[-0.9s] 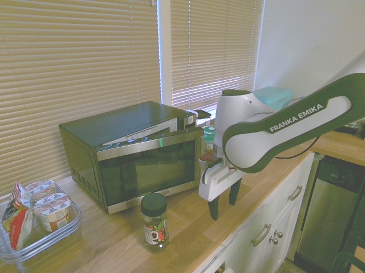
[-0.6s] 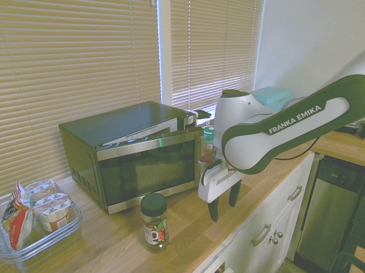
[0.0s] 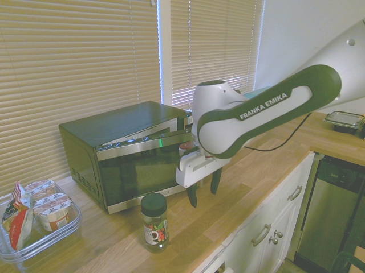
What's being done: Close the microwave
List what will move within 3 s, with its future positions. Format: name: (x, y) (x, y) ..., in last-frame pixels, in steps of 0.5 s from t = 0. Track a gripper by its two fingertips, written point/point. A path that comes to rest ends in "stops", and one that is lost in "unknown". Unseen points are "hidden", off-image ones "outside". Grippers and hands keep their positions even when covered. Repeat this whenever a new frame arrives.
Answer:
black microwave door: (152, 170) (151, 169) (148, 166) (144, 164) (140, 162) stops
robot gripper: (195, 207)/(214, 194) (176, 181)/(197, 171) (165, 165)/(186, 156) (159, 158)/(180, 152) (154, 152)/(176, 148) (160, 159)/(180, 152) (173, 173)/(192, 164)

